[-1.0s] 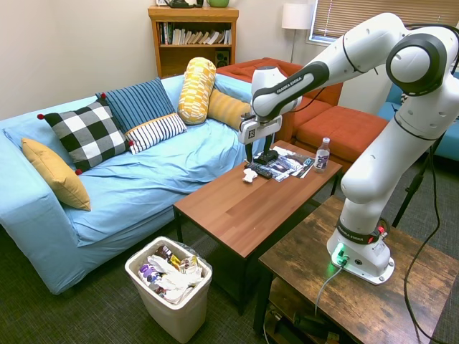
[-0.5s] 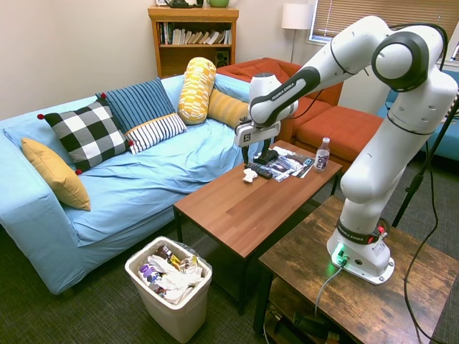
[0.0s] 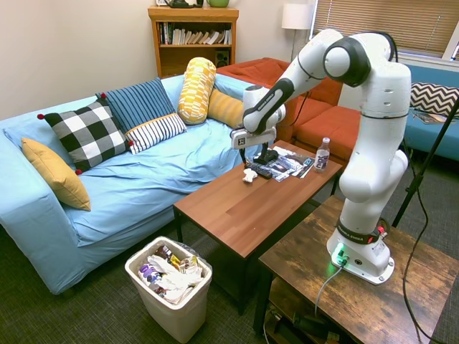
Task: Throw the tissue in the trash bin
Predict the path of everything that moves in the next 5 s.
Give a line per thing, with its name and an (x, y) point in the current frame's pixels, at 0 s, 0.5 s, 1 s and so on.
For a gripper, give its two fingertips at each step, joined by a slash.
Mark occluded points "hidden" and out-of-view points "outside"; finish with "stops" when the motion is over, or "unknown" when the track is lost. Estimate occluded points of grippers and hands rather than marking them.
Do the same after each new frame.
crumpled white tissue: (250, 176) (250, 176) (250, 176) (250, 176) (250, 176) (248, 175) (232, 168) (214, 164) (176, 200) (166, 236) (169, 256)
robot gripper: (245, 164)/(262, 160) (241, 169)/(258, 166) (242, 173)/(258, 170) (243, 174)/(257, 172) (245, 176)/(256, 174) (245, 177)/(254, 175) (228, 169)/(234, 168) (210, 165)/(213, 164) (171, 201)/(174, 199) (159, 234)/(163, 231) (159, 236)/(169, 229)

